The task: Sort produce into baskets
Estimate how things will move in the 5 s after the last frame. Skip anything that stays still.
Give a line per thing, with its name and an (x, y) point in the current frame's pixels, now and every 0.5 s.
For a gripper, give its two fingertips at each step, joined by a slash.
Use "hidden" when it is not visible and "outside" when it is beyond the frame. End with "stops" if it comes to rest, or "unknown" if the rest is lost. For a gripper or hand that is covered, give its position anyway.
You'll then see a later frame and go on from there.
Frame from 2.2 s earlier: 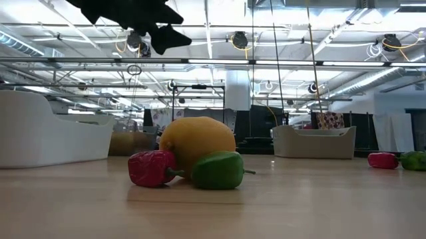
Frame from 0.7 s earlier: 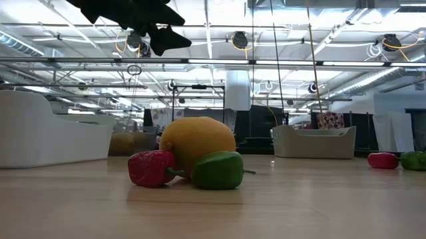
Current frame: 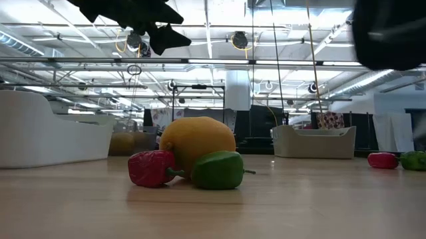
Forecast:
large yellow-orange fruit: (197, 149) (197, 149) (197, 149) (197, 149) (197, 149) (197, 149) (197, 149) (173, 148) (149, 146) (135, 140) (148, 114)
robot's left gripper: (190, 43)/(183, 22) (187, 48)/(179, 28) (187, 49)/(178, 28) (184, 51)/(177, 27) (189, 19)/outside (199, 66)/(209, 21) (191, 122)/(212, 103) (188, 144)/(208, 136) (165, 157)/(173, 161) (156, 159)/(155, 164) (170, 128)/(168, 129)
robot's right gripper: outside outside outside outside (384, 59)/(371, 66) (342, 61)/(336, 64) (333, 69)/(328, 68) stops

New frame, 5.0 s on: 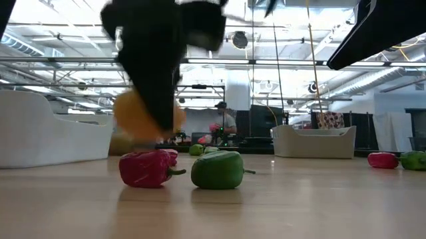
large yellow-orange fruit: (148, 114) (160, 48) (127, 101) (125, 115) (124, 138) stops
red pepper: (164, 159) (164, 159) (164, 159) (164, 159) (164, 159) (164, 159) (164, 159) (164, 159) (163, 158) (161, 152) (149, 91)
robot's left gripper: (170, 128)/(168, 129) (172, 59)/(176, 60) (130, 108)/(141, 110) (124, 113)/(140, 116) (127, 105)/(143, 106) (164, 79)/(173, 71) (181, 113)/(165, 113) (179, 154)/(163, 164) (177, 158)/(164, 164) (169, 154)/(161, 157) (160, 93)/(155, 90)
robot's right gripper: (333, 69)/(329, 68) (332, 68)/(328, 68) (333, 68)/(328, 68) (336, 72)/(330, 69) (335, 71)/(330, 69) (324, 72)/(321, 70) (319, 68)/(317, 68) (311, 66)/(311, 68) (305, 89)/(305, 85) (277, 59)/(277, 60) (266, 48)/(266, 51)

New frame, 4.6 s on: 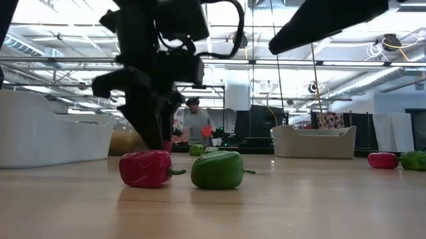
red pepper: (160, 147) (146, 77) (117, 56) (76, 93) (68, 103) hidden hidden hidden hidden hidden hidden
robot's left gripper: (168, 149)/(160, 151) (152, 84)/(147, 81) (124, 62)/(118, 59) (82, 95)/(76, 97) (76, 107)/(69, 107) (98, 86)/(92, 77) (169, 48)/(169, 26) (169, 86)/(153, 50) (159, 114)/(121, 90) (167, 154)/(127, 153) (165, 177)/(137, 184)
robot's right gripper: (272, 50)/(271, 53) (259, 53)/(260, 54) (209, 66)/(208, 66) (217, 83)/(217, 83) (262, 56)/(262, 56) (281, 58)/(281, 58) (279, 74)/(279, 74) (279, 65)/(279, 65) (273, 45)/(273, 45) (274, 39)/(274, 39) (274, 41)/(274, 41)

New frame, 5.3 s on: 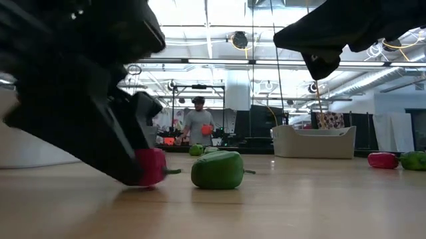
red pepper: (142, 167) (130, 64) (96, 77) (61, 89) hidden hidden hidden hidden hidden hidden hidden
robot's left gripper: (156, 173)/(137, 175) (140, 70)/(131, 65) (84, 63)/(78, 61) (53, 88)/(47, 89) (59, 98)/(47, 100) (150, 64)/(138, 54) (276, 65)/(281, 59) (366, 99)/(378, 100) (386, 124)/(395, 126) (380, 128)/(388, 130) (389, 132)/(401, 134)
robot's right gripper: (275, 42)/(275, 42) (278, 57)/(278, 57) (251, 35)/(251, 35) (269, 66)/(269, 66) (287, 70)/(287, 70) (386, 100)/(386, 100) outside outside outside outside outside

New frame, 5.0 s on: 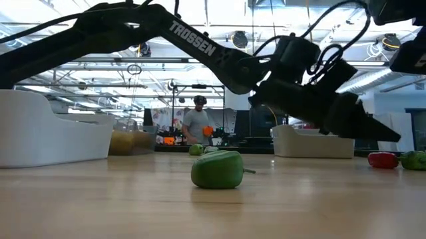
red pepper: (383, 161) (383, 161) (383, 161) (384, 161) (378, 157) (329, 129) (228, 73) (131, 44) (62, 76) (49, 114) hidden
robot's left gripper: (389, 132)/(401, 134) (384, 141)/(394, 143) (383, 153)/(393, 157) (385, 160)/(394, 164) (385, 163)/(390, 165) (326, 123)/(326, 121) (223, 56)/(220, 51) (126, 45)/(121, 39) (53, 84)/(51, 82) (49, 117)/(47, 119) (65, 100)/(57, 97)
robot's right gripper: outside outside outside outside outside outside outside outside (390, 58)/(390, 58) (367, 62)/(367, 62) (367, 62)/(367, 62)

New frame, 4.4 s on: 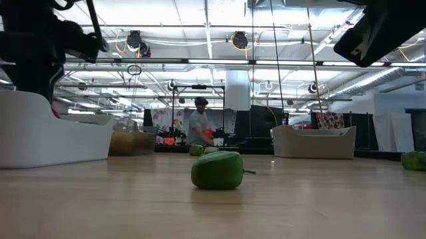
red pepper: hidden hidden hidden hidden hidden hidden hidden (217, 138) (183, 116) (126, 80) (78, 80)
robot's left gripper: (48, 116)/(46, 117) (53, 110)/(45, 110) (167, 67)/(164, 63) (207, 118)/(205, 121) (219, 142)/(217, 146) (213, 147)/(211, 150) (210, 151)/(208, 155) (211, 152)/(209, 154) (207, 109)/(206, 108) (138, 61)/(134, 55) (71, 84)/(66, 82)
robot's right gripper: (367, 62)/(367, 62) (367, 62)/(367, 62) (367, 62)/(367, 62) (367, 63)/(367, 63) (368, 64)/(368, 64) (370, 66)/(370, 66) (369, 66)/(369, 66) (369, 66)/(369, 66) (369, 65)/(369, 65) (368, 62)/(368, 62) (363, 52)/(363, 52)

